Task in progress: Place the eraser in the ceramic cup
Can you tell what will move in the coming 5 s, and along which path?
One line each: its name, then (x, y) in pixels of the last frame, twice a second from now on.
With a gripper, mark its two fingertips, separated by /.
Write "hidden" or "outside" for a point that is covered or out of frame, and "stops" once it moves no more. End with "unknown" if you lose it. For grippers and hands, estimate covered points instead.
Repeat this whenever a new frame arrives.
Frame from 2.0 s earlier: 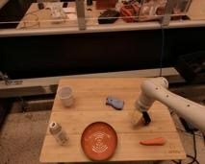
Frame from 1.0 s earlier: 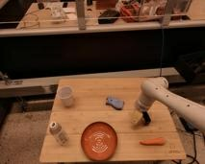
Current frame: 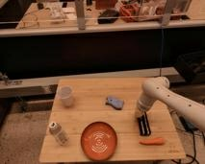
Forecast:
black striped eraser: (144, 123) (144, 123) (144, 123) (144, 123) (144, 123) (144, 123) (144, 123) (143, 121) (140, 114) (137, 108) hidden
robot gripper: (137, 118)/(143, 113) (131, 108)/(136, 104) (131, 108)/(145, 105) (131, 110)/(152, 108) (131, 115)/(154, 114) (134, 116)/(150, 115) (137, 117)/(147, 116) (136, 116)/(146, 114) (132, 109)/(143, 106) (128, 102)/(138, 99) (120, 99)/(130, 96)

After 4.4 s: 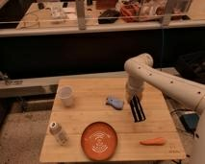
robot gripper: (129, 102)/(140, 100) (121, 100)/(132, 97) (113, 97)/(124, 94) (106, 94)/(115, 91) (98, 91)/(107, 88) (90, 88)/(99, 85) (82, 85)/(91, 82) (74, 82)/(83, 79) (66, 79)/(74, 76) (65, 80)/(74, 77) (65, 82)/(73, 78)

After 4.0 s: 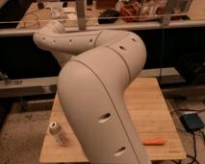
robot gripper: (66, 79)/(74, 76) (65, 80)/(74, 77) (65, 82)/(73, 78) (64, 83)/(72, 79) (63, 84)/(71, 80) (62, 85)/(70, 81) (61, 86)/(70, 81) (60, 87)/(69, 82) (60, 88)/(68, 83) (59, 89)/(67, 84) (58, 90)/(66, 85)

